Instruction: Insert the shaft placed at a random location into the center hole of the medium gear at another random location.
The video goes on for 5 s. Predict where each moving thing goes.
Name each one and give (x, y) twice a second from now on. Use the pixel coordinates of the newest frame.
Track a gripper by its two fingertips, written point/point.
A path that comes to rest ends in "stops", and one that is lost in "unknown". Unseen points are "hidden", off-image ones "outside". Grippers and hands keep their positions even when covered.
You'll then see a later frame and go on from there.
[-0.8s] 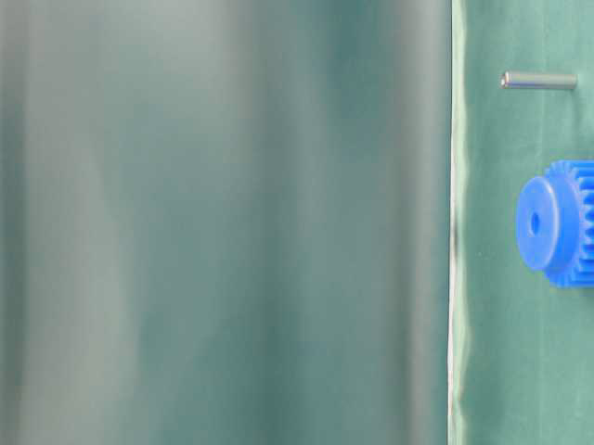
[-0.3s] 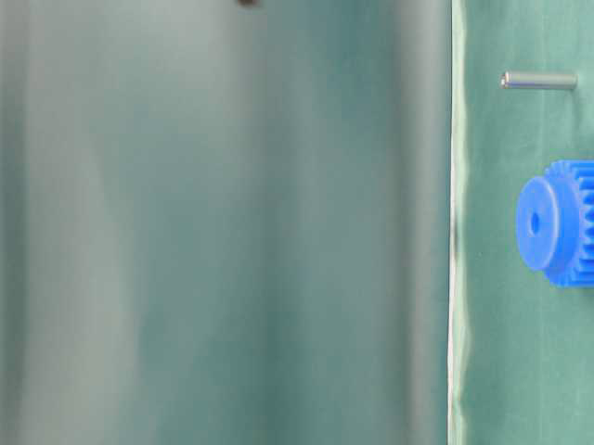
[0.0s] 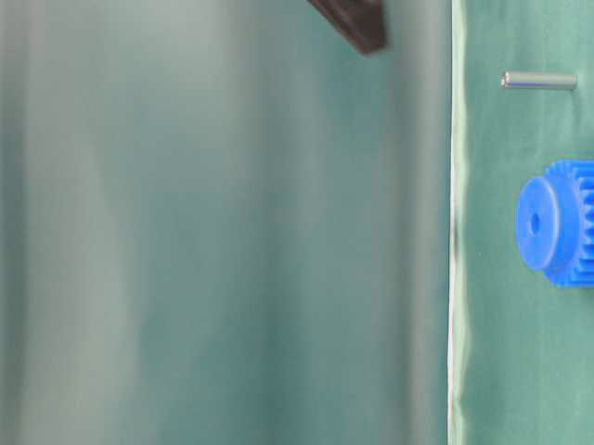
silver metal shaft: (539, 81) (539, 81) (539, 81) (539, 81) (515, 85) (476, 92) (456, 133) (464, 203) (468, 223) (491, 224) (497, 224)
black gripper: (376, 50)/(367, 45) (494, 84)/(466, 80) (500, 87)/(480, 83) (505, 90)/(494, 87) (483, 95)/(476, 92) (444, 102)/(437, 100) (423, 143)/(417, 140) (428, 213)/(423, 209) (432, 235)/(427, 231) (456, 241)/(450, 236) (461, 241)/(455, 236)

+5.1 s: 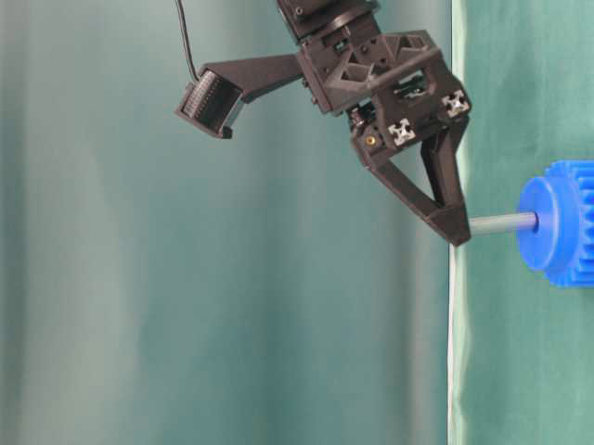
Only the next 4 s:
silver metal shaft: (497, 224) (454, 221) (481, 222) (492, 224) (474, 228) (498, 225) (545, 223) (559, 222) hidden
black gripper: (461, 241)/(455, 236) (419, 234)/(413, 230) (446, 237)/(440, 232) (457, 238)/(450, 233) (438, 241)/(432, 236) (462, 239)/(456, 235) (511, 236)/(504, 231) (524, 235)/(517, 231) (533, 242)/(503, 229)

